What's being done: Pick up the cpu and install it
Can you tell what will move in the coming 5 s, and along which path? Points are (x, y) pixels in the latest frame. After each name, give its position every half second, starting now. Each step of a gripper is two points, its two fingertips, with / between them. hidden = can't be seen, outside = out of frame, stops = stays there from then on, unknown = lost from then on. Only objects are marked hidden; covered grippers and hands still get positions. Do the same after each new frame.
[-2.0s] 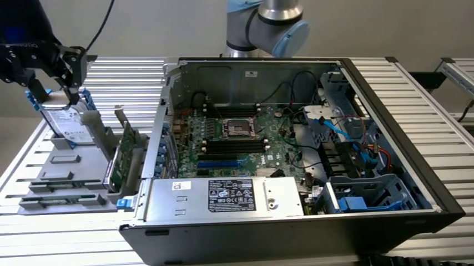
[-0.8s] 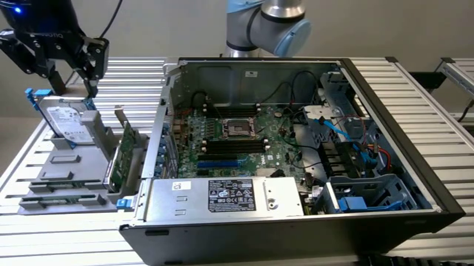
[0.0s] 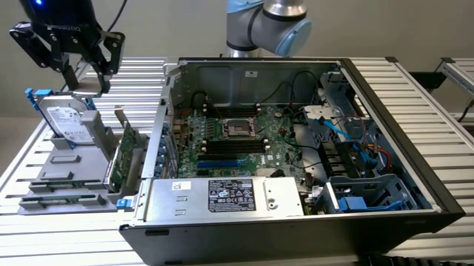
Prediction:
square silver CPU: (88, 89) (97, 87) (106, 84) (116, 82) (125, 79) (134, 77) (143, 75) (153, 72) (158, 71) (162, 70) (164, 69)
gripper: (105, 91)/(77, 89) (113, 88)/(84, 86) (123, 87)/(94, 84) (132, 84)/(104, 82) (142, 82)/(115, 79) (151, 80)/(124, 77) (160, 78)/(133, 75) (168, 75)/(142, 73) (173, 74)/(148, 71) (177, 72)/(152, 70) (178, 72)/(153, 70)

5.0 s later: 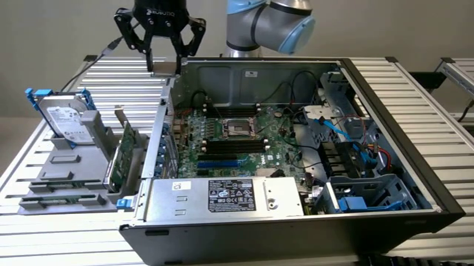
square silver CPU: (164, 69) (176, 69) (189, 69) (200, 69) (210, 70) (218, 71) (227, 72) (234, 73) (237, 74) (240, 75) (242, 75)
gripper: (178, 72)/(153, 70) (190, 72)/(166, 70) (202, 72)/(178, 70) (214, 72)/(190, 70) (222, 73)/(199, 71) (231, 74)/(208, 72) (238, 75)/(216, 73) (246, 76)/(224, 74) (251, 76)/(229, 75) stops

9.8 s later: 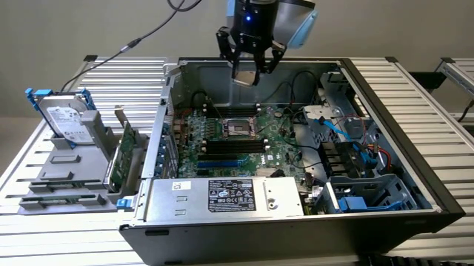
square silver CPU: (244, 78) (245, 80) (245, 82) (245, 84) (245, 85) (246, 86) (246, 88) (245, 89) stops
gripper: (255, 83)/(236, 77) (255, 85)/(237, 78) (255, 87)/(238, 79) (255, 89)/(239, 80) (255, 91)/(240, 81) (254, 93)/(241, 83) (254, 95)/(243, 84) (253, 96)/(242, 84) stops

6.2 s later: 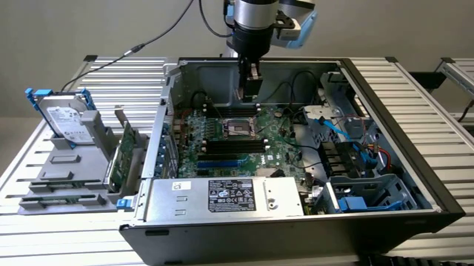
square silver CPU: (244, 94) (242, 96) (241, 99) (240, 101) (240, 104) (239, 107) (239, 109) (239, 112) (238, 114) stops
gripper: (247, 101)/(244, 88) (244, 104)/(241, 90) (243, 107)/(241, 93) (241, 110)/(240, 96) (238, 113)/(238, 99) (237, 115)/(237, 102) (238, 117)/(238, 104) (239, 119)/(239, 106) (239, 120)/(239, 107) stops

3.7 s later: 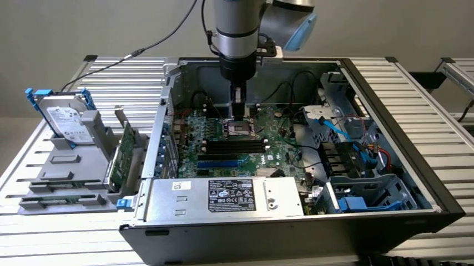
square silver CPU: (238, 113) (238, 115) (238, 116) (238, 118) (238, 120) (238, 122) (239, 123) (239, 125) stops
gripper: (239, 119)/(239, 106) (239, 121)/(239, 108) (239, 123)/(239, 110) (239, 124)/(239, 111) (239, 126)/(239, 113) (239, 127)/(238, 114) (239, 128)/(238, 116) (239, 130)/(238, 117) stops

